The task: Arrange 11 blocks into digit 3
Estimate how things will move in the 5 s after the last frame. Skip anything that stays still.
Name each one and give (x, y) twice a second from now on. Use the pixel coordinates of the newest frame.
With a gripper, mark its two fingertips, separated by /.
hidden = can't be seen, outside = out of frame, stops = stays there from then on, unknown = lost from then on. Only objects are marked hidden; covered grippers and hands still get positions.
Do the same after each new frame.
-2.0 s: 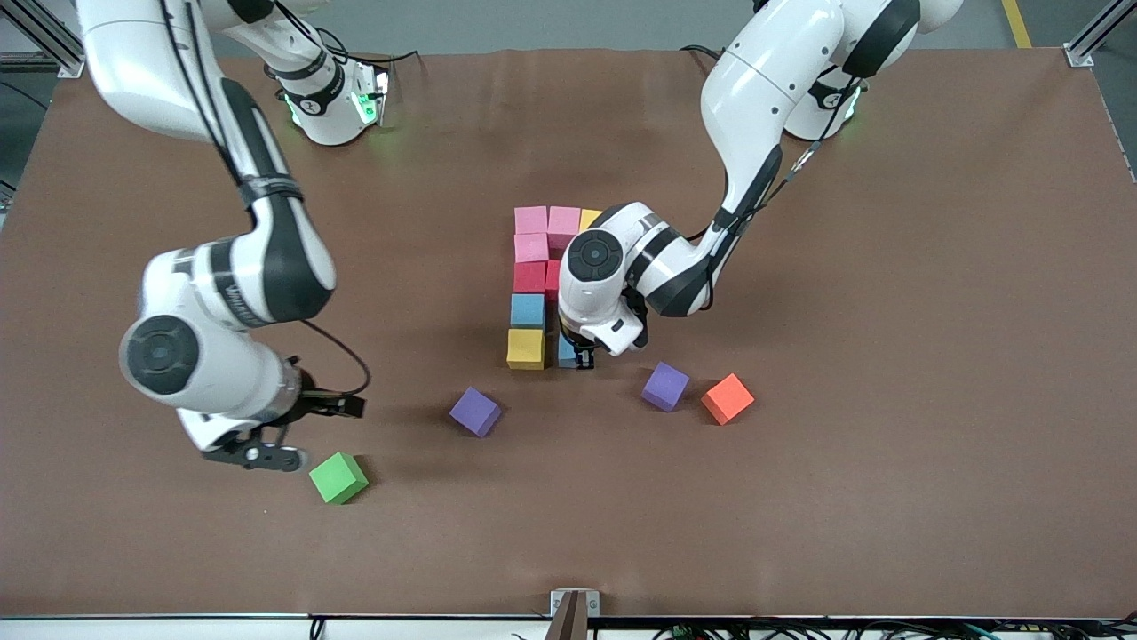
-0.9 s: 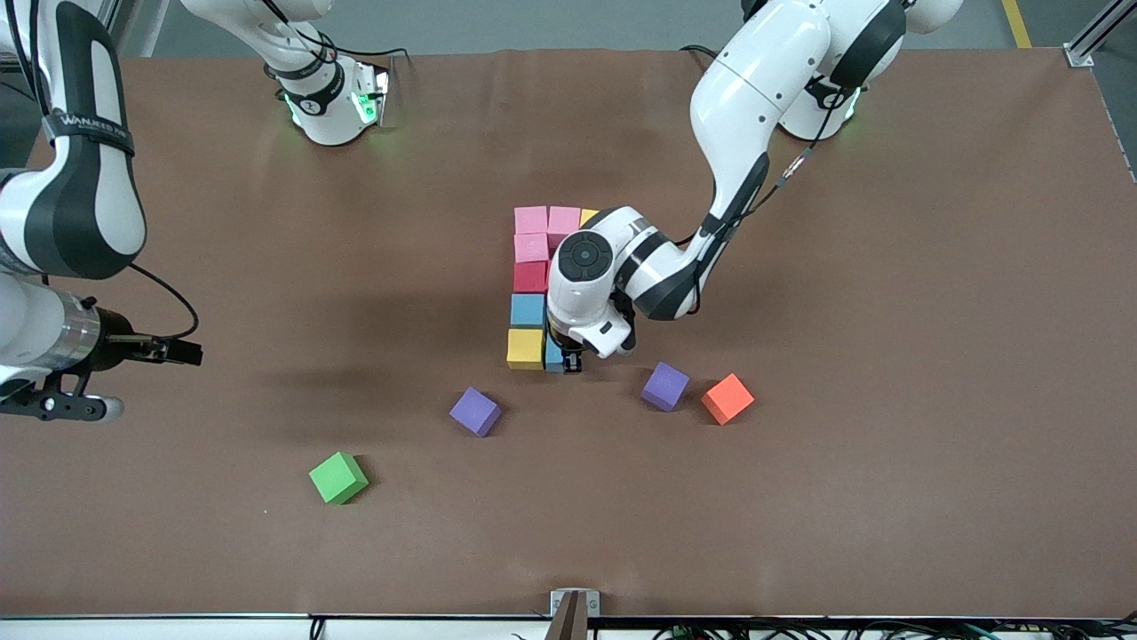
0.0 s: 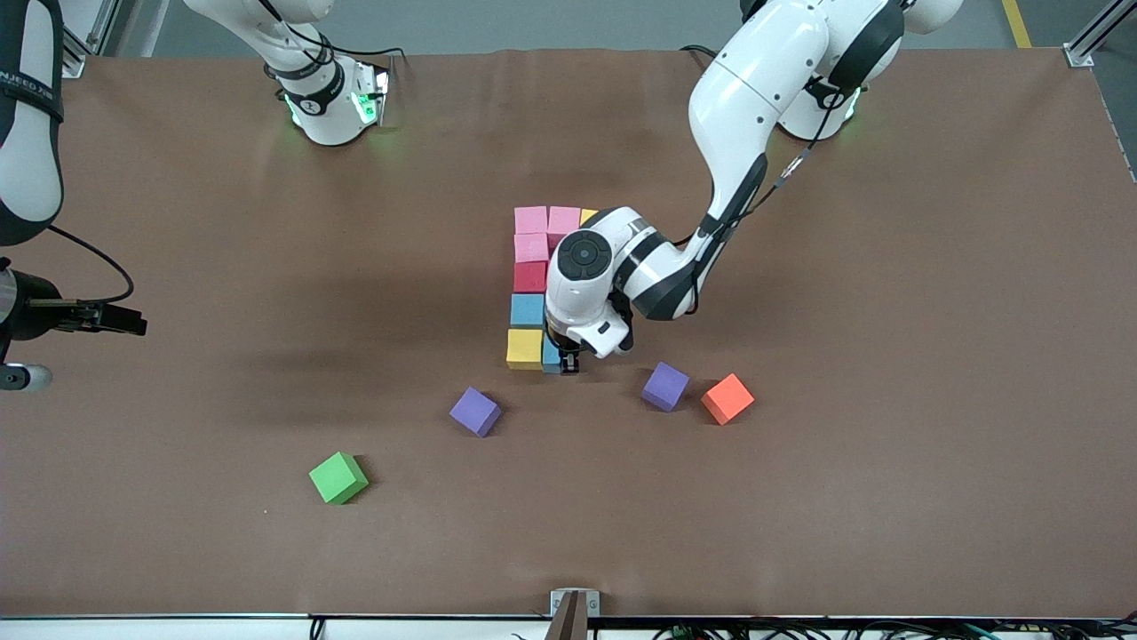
purple block: (664, 386) (664, 386) (664, 386) (664, 386) (664, 386) (664, 386) (664, 386) (664, 386) (664, 386) (660, 386) (638, 373)
robot's left gripper: (567, 366)/(566, 340) (568, 372)/(565, 333) (562, 377)/(560, 333) (580, 360)/(590, 315) (637, 363)/(659, 321) (672, 394)/(692, 352) (666, 400)/(687, 359) (662, 401)/(682, 361) (658, 404)/(679, 364) (660, 399)/(672, 374) (635, 385)/(638, 357)
robot's right gripper: (75, 325)/(140, 328) (57, 328)/(125, 332) (46, 330)/(116, 334) (59, 320)/(128, 323) (65, 310)/(133, 312) (48, 301)/(119, 304) (56, 285)/(125, 287) (52, 272)/(121, 274) (64, 270)/(134, 271) (51, 256)/(122, 258) (53, 223)/(124, 224)

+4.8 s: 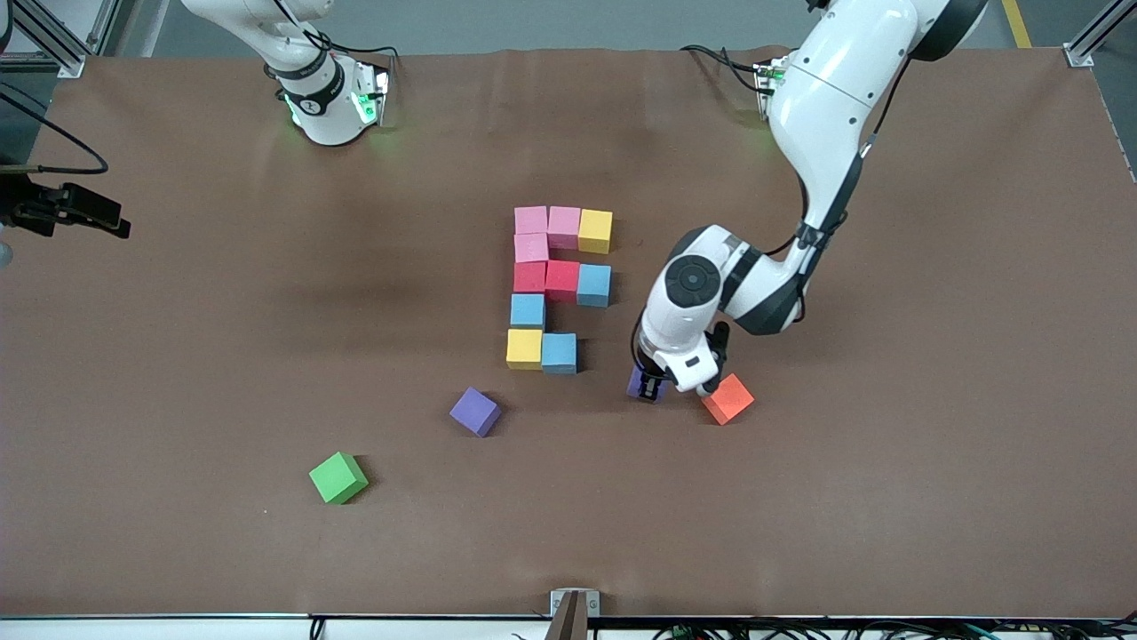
purple block: (648, 380) (619, 360) (607, 353) (600, 352) stops
robot's left gripper: (647, 394)/(654, 367) (623, 370)/(620, 342) (611, 367)/(606, 339) (602, 364)/(598, 337) (600, 364)/(597, 337) (597, 364)/(594, 337) (597, 364)/(594, 337) (595, 364)/(592, 338) (593, 366)/(590, 339) (592, 378)/(590, 335) (588, 375)/(588, 331)
robot's right gripper: (56, 230)/(126, 232) (48, 206)/(120, 207) (36, 200)/(110, 201) (35, 201)/(109, 202) (35, 201)/(109, 202) (36, 201)/(110, 202) (36, 201)/(111, 202) (36, 202)/(110, 203) (37, 205)/(111, 205) (42, 199)/(116, 198) (21, 178)/(100, 174)

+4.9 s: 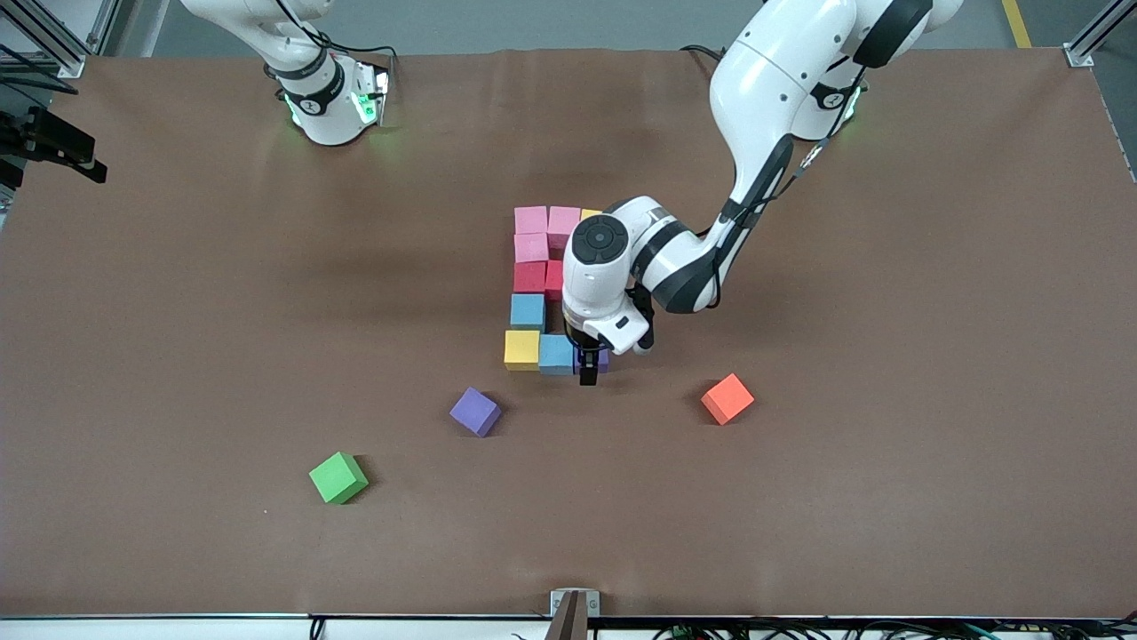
robot's left gripper: (588, 377)/(587, 333) (592, 360)/(595, 316) (652, 368)/(672, 324) (733, 355)/(782, 331) (801, 344)/(861, 337) (886, 308)/(955, 306) (959, 286)/(1038, 285) (1014, 258)/(1097, 259) (1023, 217)/(1108, 219) stops

